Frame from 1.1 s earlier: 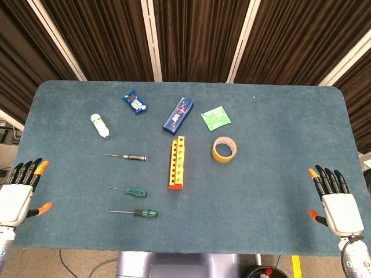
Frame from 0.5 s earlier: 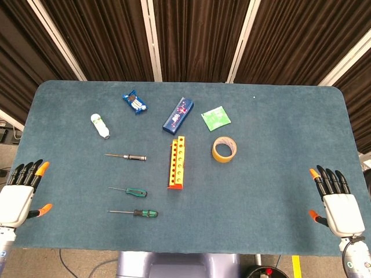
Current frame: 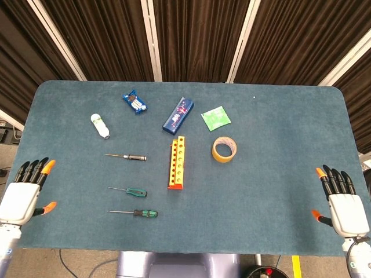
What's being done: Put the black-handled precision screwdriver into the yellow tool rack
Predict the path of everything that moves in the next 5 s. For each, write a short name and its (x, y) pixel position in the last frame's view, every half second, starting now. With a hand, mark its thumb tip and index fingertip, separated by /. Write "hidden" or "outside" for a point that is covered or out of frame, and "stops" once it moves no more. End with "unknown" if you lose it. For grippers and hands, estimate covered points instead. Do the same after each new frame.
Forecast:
black-handled precision screwdriver: (129, 157) (129, 157) (129, 157) (129, 157) (129, 157) (129, 157) (130, 158) (139, 152) (169, 137) (183, 142) (185, 146)
left robot hand: (55, 203)/(54, 161) (91, 172)/(93, 145) (120, 160)/(121, 144) (133, 161)/(134, 148) (136, 162)/(138, 151) (138, 161)/(139, 154) (140, 162)/(140, 156) (148, 155)/(148, 149) (172, 138)/(171, 130) (186, 144)/(185, 134) (189, 148)/(187, 138)
right robot hand: (313, 211)/(317, 169) (314, 211)/(320, 169) (315, 211)/(325, 169) stops

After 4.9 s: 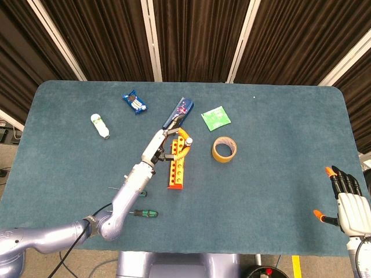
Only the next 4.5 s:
black-handled precision screwdriver: (185, 147) (185, 146) (187, 145) (185, 149) (182, 153) (181, 155) (180, 156) (174, 162) (178, 158) (178, 158)
left robot hand: (189, 148)/(187, 138) (188, 147)/(187, 138) (191, 147)/(190, 137) (187, 151)/(186, 141) (184, 155)/(183, 147) (183, 157)/(181, 149) (181, 158)/(180, 149) (179, 163)/(177, 155) (178, 163)/(179, 136) (163, 156)/(164, 127)

